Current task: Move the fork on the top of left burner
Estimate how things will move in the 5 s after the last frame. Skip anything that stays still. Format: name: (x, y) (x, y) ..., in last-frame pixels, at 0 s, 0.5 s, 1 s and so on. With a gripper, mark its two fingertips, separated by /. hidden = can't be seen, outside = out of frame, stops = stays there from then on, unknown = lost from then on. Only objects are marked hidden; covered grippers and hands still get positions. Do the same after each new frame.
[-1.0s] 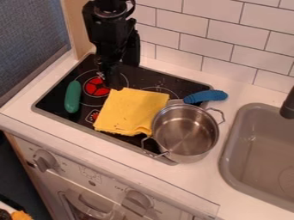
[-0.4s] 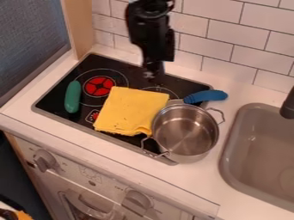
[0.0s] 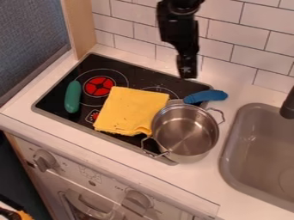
blue-handled fork: (194, 99) (194, 99) (194, 99) (194, 99) (194, 99) (194, 87) (193, 70) (167, 45) (136, 29) (110, 28) (96, 49)
yellow cloth: (130, 111) (130, 111) (130, 110) (130, 110) (130, 109) (131, 105) (132, 98) (126, 98) stops
black robot gripper: (188, 77)/(192, 56) (209, 90)/(211, 67) (215, 100)/(216, 80) (213, 103)/(214, 88) (212, 105)/(213, 96) (210, 94)/(211, 86) (207, 76)/(208, 68) (179, 52)/(180, 43) (147, 36)/(148, 28) (120, 34)/(122, 26) (105, 54)/(108, 46)

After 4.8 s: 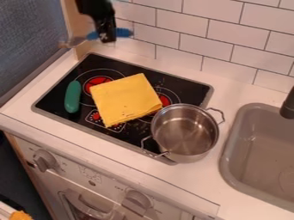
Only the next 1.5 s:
blue-handled fork: (99, 36) (94, 63) (94, 66) (95, 68)
black robot gripper: (108, 42)/(110, 34) (103, 66)/(106, 58) (104, 68)/(107, 61) (106, 70)/(108, 62)

